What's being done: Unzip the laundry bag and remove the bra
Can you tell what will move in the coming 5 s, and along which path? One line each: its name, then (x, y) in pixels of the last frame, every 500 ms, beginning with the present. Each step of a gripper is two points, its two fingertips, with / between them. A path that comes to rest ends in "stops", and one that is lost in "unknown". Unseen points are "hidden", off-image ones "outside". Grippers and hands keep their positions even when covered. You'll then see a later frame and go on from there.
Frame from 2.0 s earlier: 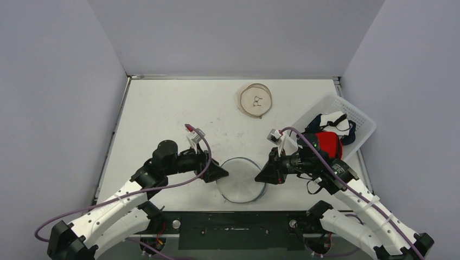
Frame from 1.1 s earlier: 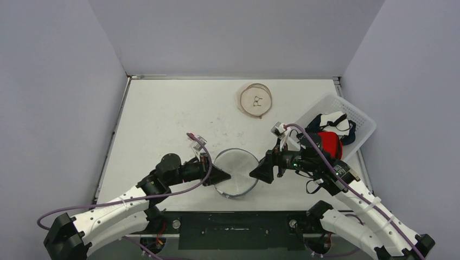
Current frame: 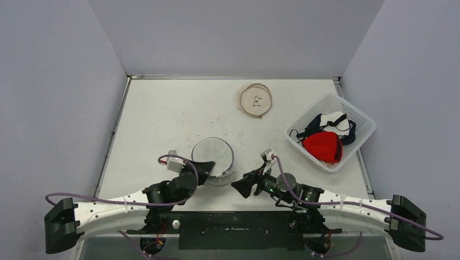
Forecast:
round white mesh laundry bag: (213, 162) (210, 161) (213, 160) (217, 159) (217, 156) (218, 154) (218, 154) (219, 155) (220, 156) (225, 157) (228, 158)
robot's left gripper: (212, 162)/(213, 161) (207, 161)/(208, 160) (210, 156)/(211, 156) (213, 159)/(214, 159) (212, 156)/(213, 155) (215, 155)/(215, 154) (215, 155)/(216, 155) (216, 155)/(216, 154) (216, 155)/(216, 155) (221, 159)/(222, 159) (221, 157)/(235, 151)
robot's right gripper: (232, 183)/(243, 175) (229, 178)/(238, 169) (233, 173)/(241, 166) (224, 174)/(230, 167) (223, 180)/(228, 172) (220, 180)/(226, 174) (219, 174)/(224, 170) (221, 172)/(223, 170) (224, 172)/(225, 171) (238, 173)/(239, 172) (239, 182)/(241, 181)

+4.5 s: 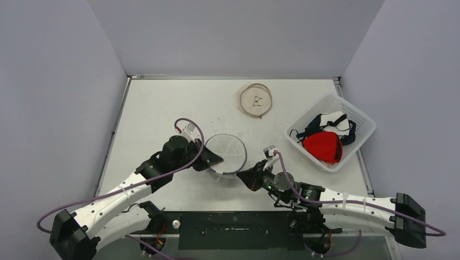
round white mesh laundry bag: (225, 157) (228, 158) (230, 158) (231, 158) (230, 158) (231, 158) (234, 158) (238, 159) stops
robot's left gripper: (221, 159)/(222, 159) (221, 157)/(235, 151) (196, 168)/(208, 159) (213, 173)/(219, 169) (215, 168)/(216, 167) (213, 164)/(214, 164) (224, 154)/(225, 154) (213, 161)/(225, 155) (219, 174)/(227, 169) (227, 167)/(228, 166) (224, 162)/(225, 161)
robot's right gripper: (238, 173)/(239, 172) (240, 182)/(241, 181) (227, 179)/(229, 178) (221, 179)/(222, 178) (220, 180)/(222, 180) (229, 178)/(231, 177) (238, 179)/(240, 179) (234, 182)/(235, 181) (228, 181)/(230, 181) (228, 180)/(230, 179) (238, 178)/(240, 177)

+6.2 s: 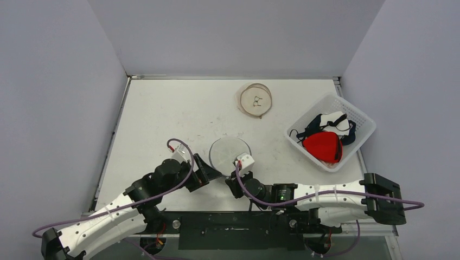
round white mesh laundry bag: (230, 158) (230, 158) (229, 159) (227, 161) (224, 162) (221, 164) (220, 165) (224, 163) (228, 163) (231, 163) (233, 164)
robot's left gripper: (208, 180)/(220, 173) (216, 172)/(220, 170) (215, 165)/(216, 164) (216, 162)/(217, 162) (205, 165)/(217, 157) (215, 184)/(229, 177) (208, 179)/(220, 171) (218, 185)/(229, 176) (213, 167)/(216, 164) (215, 163)/(216, 163) (217, 161)/(218, 161)
robot's right gripper: (226, 180)/(228, 179) (223, 182)/(224, 181) (229, 179)/(230, 178) (242, 179)/(244, 178) (241, 180)/(243, 179) (230, 180)/(231, 179) (229, 179)/(230, 178) (230, 182)/(232, 181) (229, 184)/(230, 183) (238, 180)/(239, 179) (247, 179)/(248, 178)

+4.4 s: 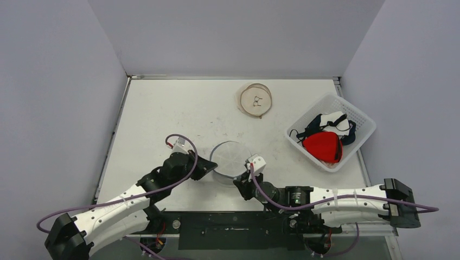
round white mesh laundry bag: (231, 163) (233, 164) (233, 164) (217, 162) (216, 162) (223, 164) (221, 167) (225, 165) (217, 162) stops
robot's left gripper: (215, 164)/(216, 164) (216, 163)/(217, 162) (210, 162)/(222, 152) (197, 177)/(209, 167) (205, 181)/(217, 171) (205, 168)/(208, 164) (206, 164)/(207, 163) (205, 162)/(214, 154) (197, 166)/(211, 157) (201, 176)/(214, 165) (205, 177)/(217, 167)
robot's right gripper: (234, 181)/(236, 180) (246, 179)/(248, 178) (243, 180)/(244, 179) (220, 177)/(222, 176) (213, 181)/(214, 179) (213, 183)/(215, 181) (226, 181)/(228, 180) (231, 181)/(232, 180) (218, 178)/(219, 177) (211, 178)/(213, 177) (212, 176)/(214, 175)

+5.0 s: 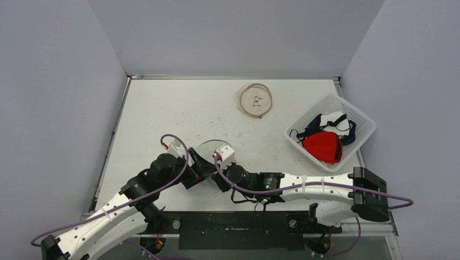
round white mesh laundry bag: (213, 162) (213, 164) (215, 163) (217, 160) (217, 160) (217, 160) (216, 160) (217, 159) (218, 159) (210, 158) (204, 157)
robot's left gripper: (204, 177)/(217, 167) (207, 180)/(218, 168) (211, 168)/(212, 167) (209, 166)/(210, 165) (209, 167)/(210, 166) (209, 168)/(210, 167) (209, 165)/(210, 164) (211, 162)/(211, 161) (213, 165)/(213, 164) (194, 160)/(204, 153) (164, 157)/(176, 149)
robot's right gripper: (213, 175)/(214, 174) (216, 174)/(217, 173) (216, 175)/(217, 174) (225, 175)/(227, 174) (231, 172)/(233, 171) (229, 174)/(239, 169) (234, 173)/(248, 172) (227, 160)/(238, 165) (224, 161)/(228, 163) (227, 150)/(229, 149) (213, 155)/(215, 153)

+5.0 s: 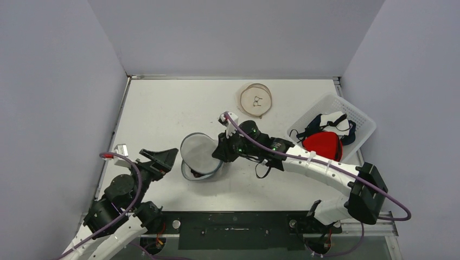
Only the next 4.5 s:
round white mesh laundry bag: (202, 157) (226, 164) stops
robot's left gripper: (164, 157)/(176, 148) (174, 166)/(188, 159) (196, 170)/(210, 167) (198, 169)/(207, 167) (203, 169)/(204, 169) (209, 163)/(210, 163) (213, 166)/(214, 166) stops
robot's right gripper: (213, 154)/(215, 153) (239, 163)/(240, 162) (240, 163)/(250, 157) (240, 167)/(252, 158) (221, 163)/(233, 156) (208, 159)/(226, 155) (214, 151)/(230, 152) (216, 152)/(224, 152) (211, 154)/(227, 154) (210, 154)/(222, 154)

